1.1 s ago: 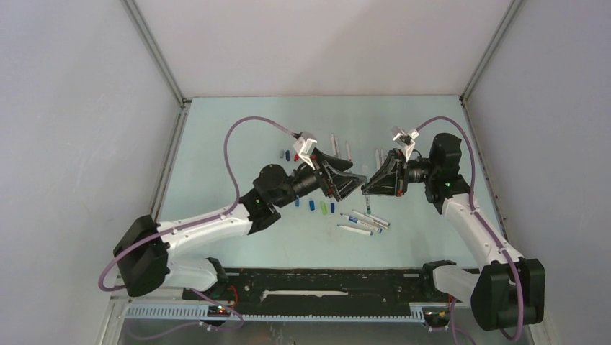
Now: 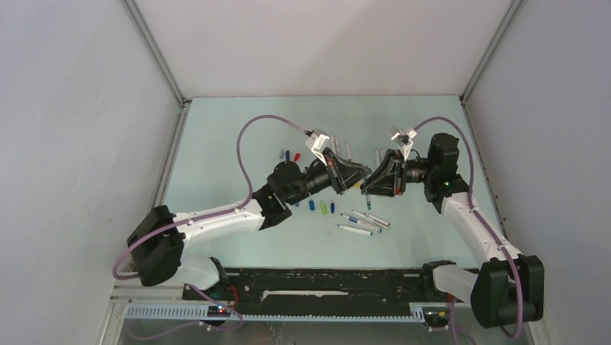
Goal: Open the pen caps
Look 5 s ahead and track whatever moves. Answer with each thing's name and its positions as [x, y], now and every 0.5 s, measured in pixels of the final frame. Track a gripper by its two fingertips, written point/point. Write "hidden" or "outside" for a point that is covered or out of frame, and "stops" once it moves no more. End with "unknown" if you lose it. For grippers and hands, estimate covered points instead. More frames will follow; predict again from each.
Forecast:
dark green pen: [367, 189] [366, 184] [360, 187] [380, 174] [399, 168] [388, 156] [370, 146] [363, 145] [359, 148] [346, 151] [346, 151]
clear pen cap: [365, 169] [350, 148] [283, 81] [268, 133] hidden hidden hidden [303, 160] stops
robot's left gripper: [370, 168]/[370, 169] [365, 159]/[365, 159] [291, 78]/[291, 78] [272, 145]/[272, 145] [268, 181]/[268, 181] [291, 173]/[291, 173] [307, 156]/[307, 156] [305, 161]/[306, 161] [304, 161]/[306, 161] [303, 159]/[308, 159] [297, 149]/[308, 149]
robot's right gripper: [361, 190]/[360, 187] [359, 189]/[359, 189] [354, 193]/[354, 193] [375, 177]/[375, 177] [400, 175]/[400, 174] [384, 160]/[384, 160] [364, 151]/[365, 151] [359, 150]/[360, 150] [359, 153]/[361, 153] [359, 154]/[362, 155] [362, 141]/[366, 140]

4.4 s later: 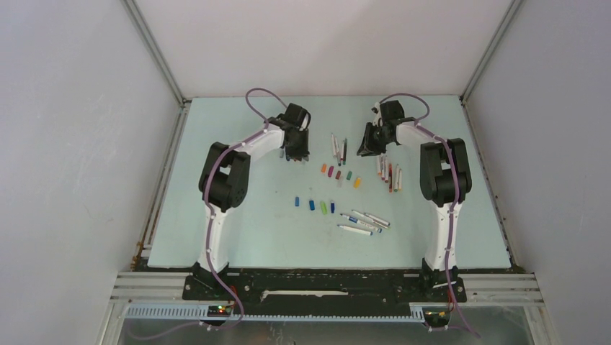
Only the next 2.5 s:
robot's left gripper: [303, 160]/[308, 159] [300, 152]/[308, 152] [250, 139]/[275, 137] [221, 150]/[246, 146] [218, 166]/[243, 163] [215, 167]/[240, 165]
robot's right gripper: [359, 154]/[361, 155] [361, 143]/[364, 144] [417, 146]/[435, 136] [431, 154]/[459, 144] [431, 163]/[463, 159] [432, 162]/[466, 159]

